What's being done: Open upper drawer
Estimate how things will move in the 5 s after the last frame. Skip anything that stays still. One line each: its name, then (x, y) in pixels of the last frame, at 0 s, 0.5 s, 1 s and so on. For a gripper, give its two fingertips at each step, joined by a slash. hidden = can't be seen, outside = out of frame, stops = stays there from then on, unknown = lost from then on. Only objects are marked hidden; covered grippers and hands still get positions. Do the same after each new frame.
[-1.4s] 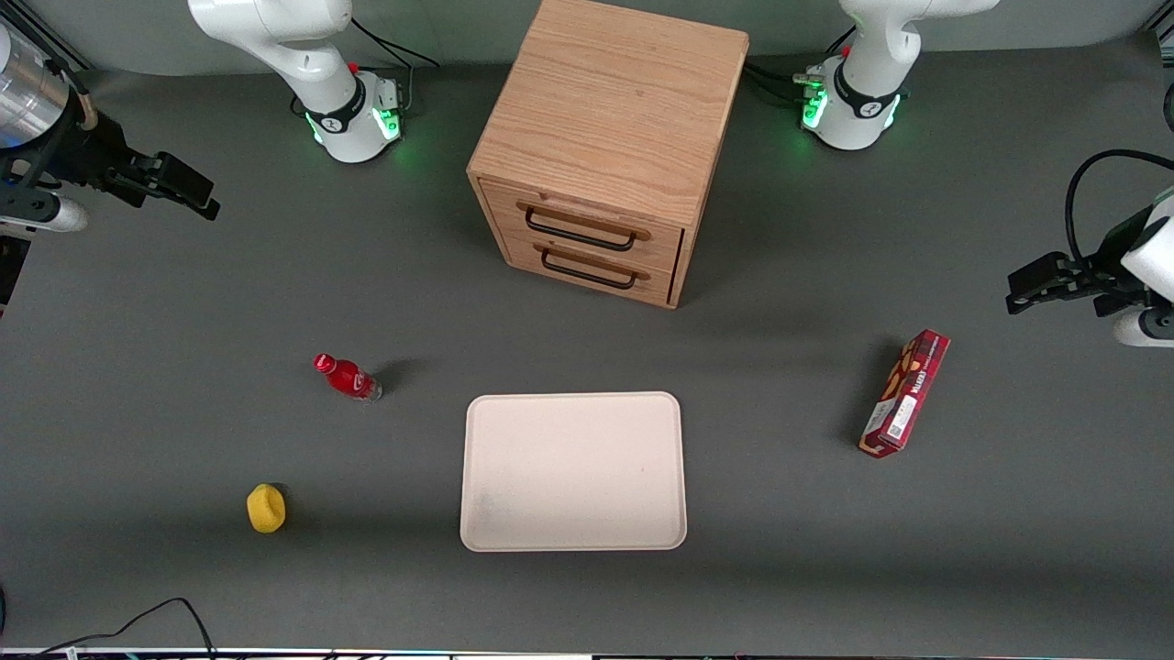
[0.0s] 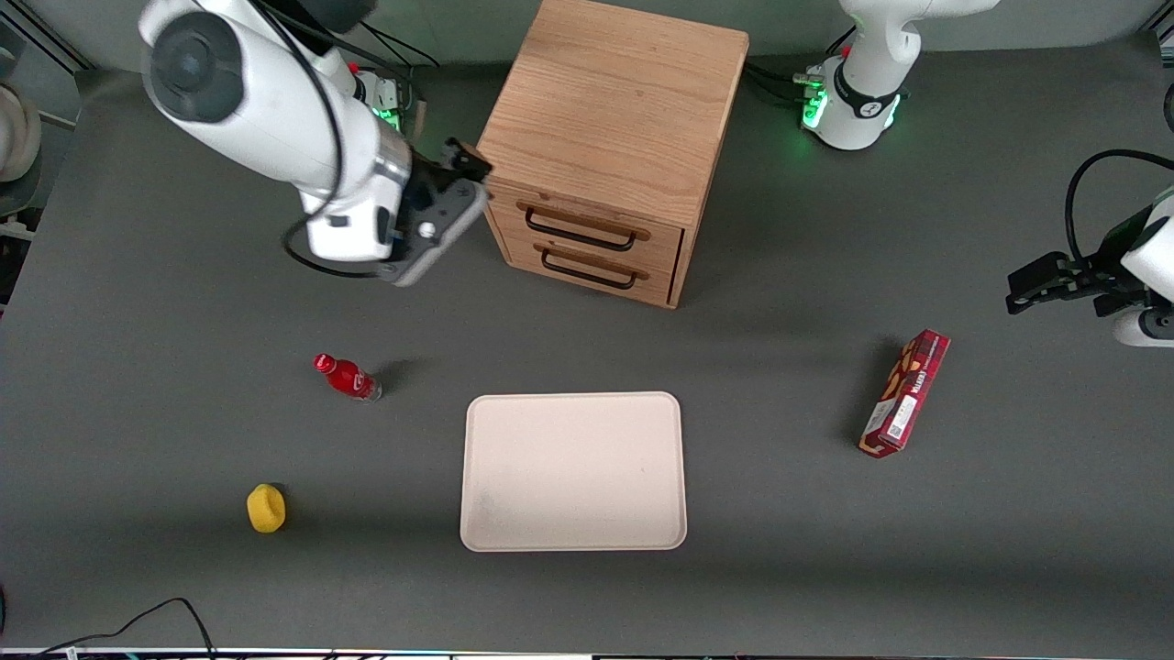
wooden upper drawer: (604, 158) (604, 158) (604, 158) (604, 158) (604, 158) (601, 166) (590, 195) (582, 220) (575, 241) (568, 258) (563, 274)
gripper: (435, 246)/(485, 196) (538, 283)/(573, 228) (553, 290)/(581, 238) (555, 279)/(582, 228) (556, 280)/(583, 230) (551, 287)/(578, 238) (538, 325)/(568, 277) (524, 349)/(554, 302) (515, 368)/(546, 321) (507, 391)/(539, 344) (498, 409)/(530, 360)

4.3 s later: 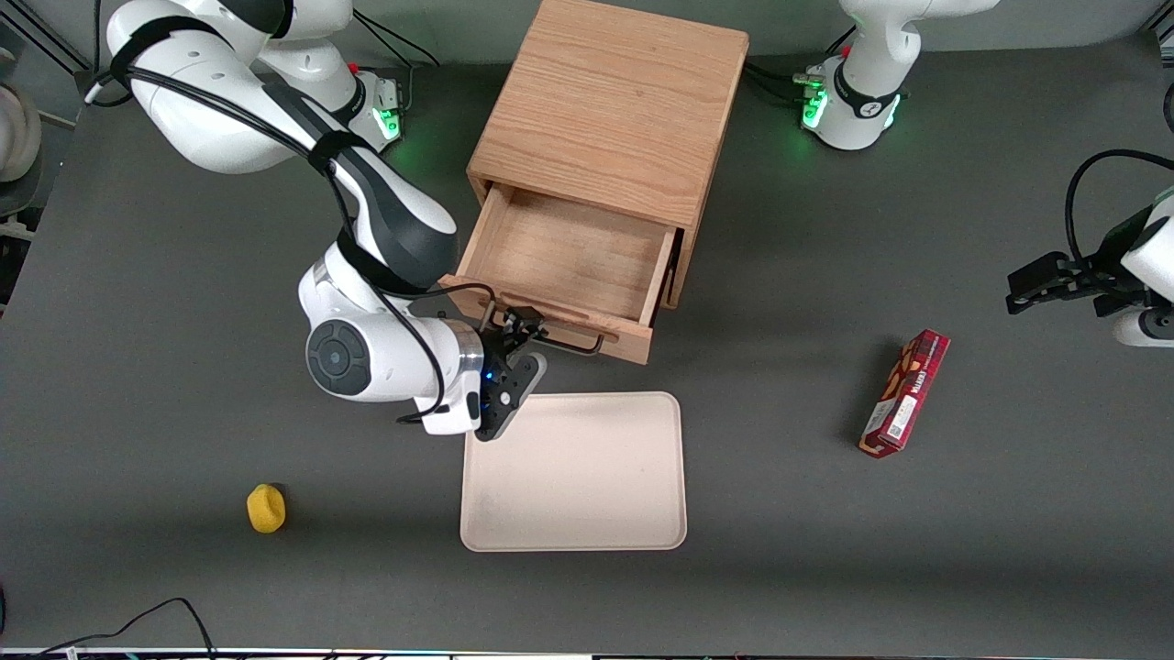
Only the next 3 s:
wooden upper drawer: (570, 251) (565, 268) (561, 279) stops
gripper: (511, 381)/(543, 334) (503, 400)/(534, 352) (493, 418)/(522, 367) (486, 423)/(515, 370) (448, 377)/(489, 318) (266, 278)/(339, 247) (101, 233)/(172, 236)

